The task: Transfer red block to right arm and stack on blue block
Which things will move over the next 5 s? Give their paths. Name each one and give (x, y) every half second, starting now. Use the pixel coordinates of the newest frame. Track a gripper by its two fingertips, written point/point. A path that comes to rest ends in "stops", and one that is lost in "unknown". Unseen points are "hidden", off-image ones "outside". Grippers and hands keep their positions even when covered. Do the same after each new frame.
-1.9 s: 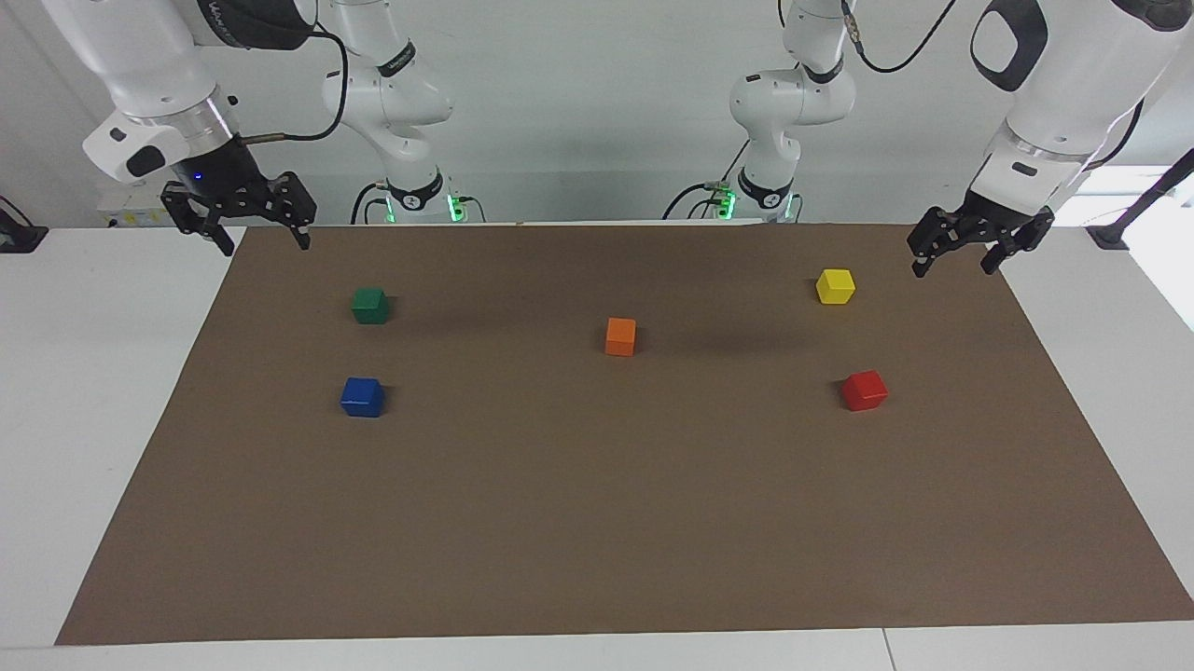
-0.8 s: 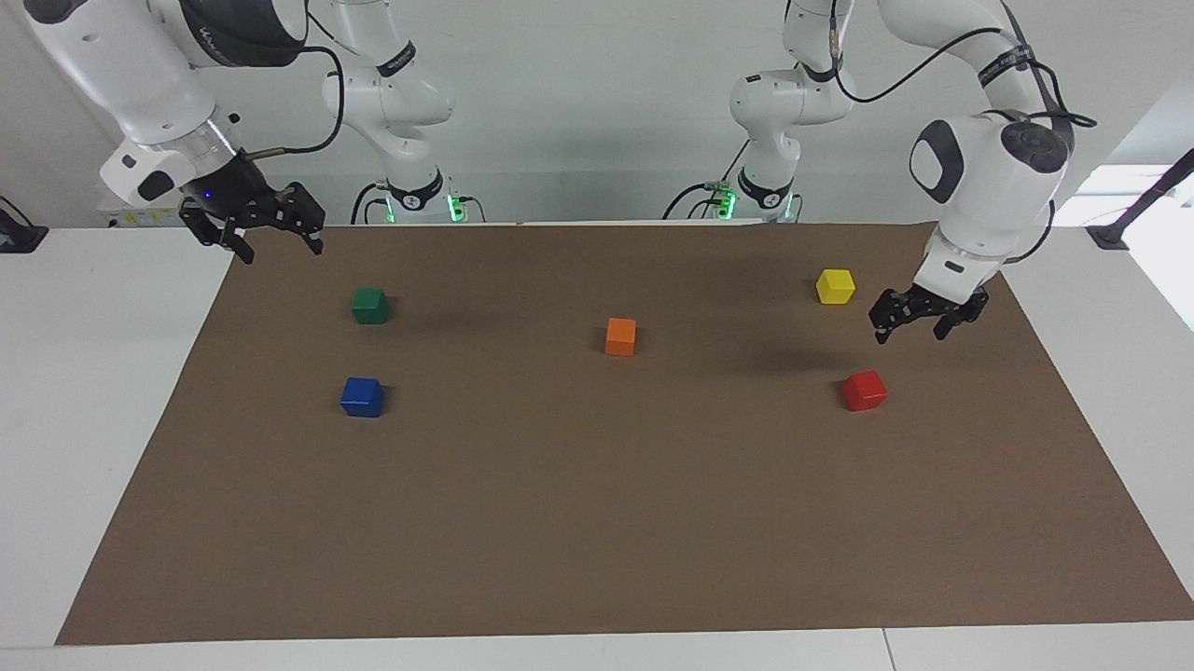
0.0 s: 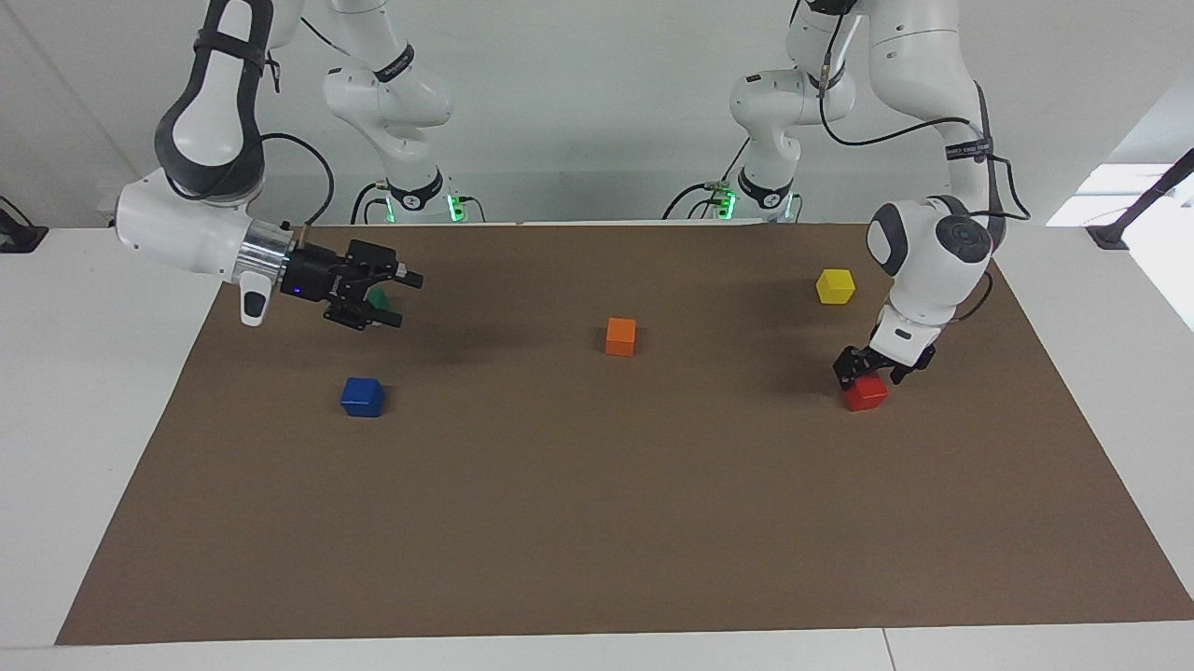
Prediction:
red block: (864, 390) (869, 391) (839, 340) (751, 261) (660, 240) (634, 229) (617, 227) (616, 230) (622, 232) (635, 234) (616, 218)
robot's left gripper: (847, 388)/(893, 381) (850, 393)/(875, 387) (817, 347)/(836, 331) (734, 260)/(741, 238) (646, 258)/(649, 233) (623, 246)/(623, 221) (604, 245)/(604, 220) (608, 249)/(607, 224) (622, 252)/(618, 214) (791, 286)/(776, 245) (904, 306)/(918, 275)
robot's right gripper: (400, 320)/(420, 284) (477, 311)/(472, 267) (552, 302)/(529, 259) (579, 266)/(539, 233) (612, 248)/(565, 224) (626, 251)/(579, 229) (641, 247)/(595, 224) (637, 241)/(610, 226) (640, 243)/(613, 228) (650, 249)/(625, 231) (633, 235)/(623, 207)

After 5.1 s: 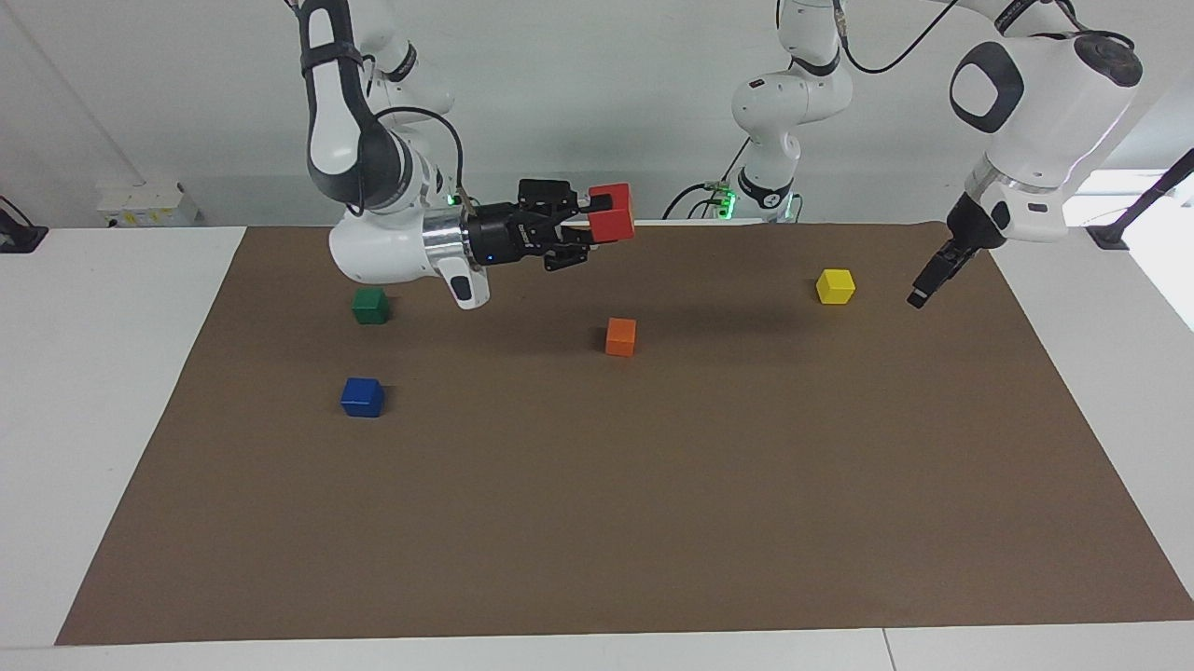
red block: (608, 213) (566, 246) (480, 285) (402, 309) (364, 338) (350, 366) (351, 379) stops
robot's left gripper: (919, 302)/(949, 276) (927, 290)/(979, 275) (920, 297)/(976, 285) (914, 269)/(972, 259) stops
robot's right gripper: (617, 231)/(611, 201) (567, 264)/(577, 236) (473, 298)/(499, 278) (383, 319)/(418, 311) (350, 339)/(384, 339) (340, 372)/(372, 375) (338, 386)/(370, 389) (335, 387)/(366, 391) (329, 384)/(375, 390) (318, 383)/(373, 387) (284, 346)/(348, 345)

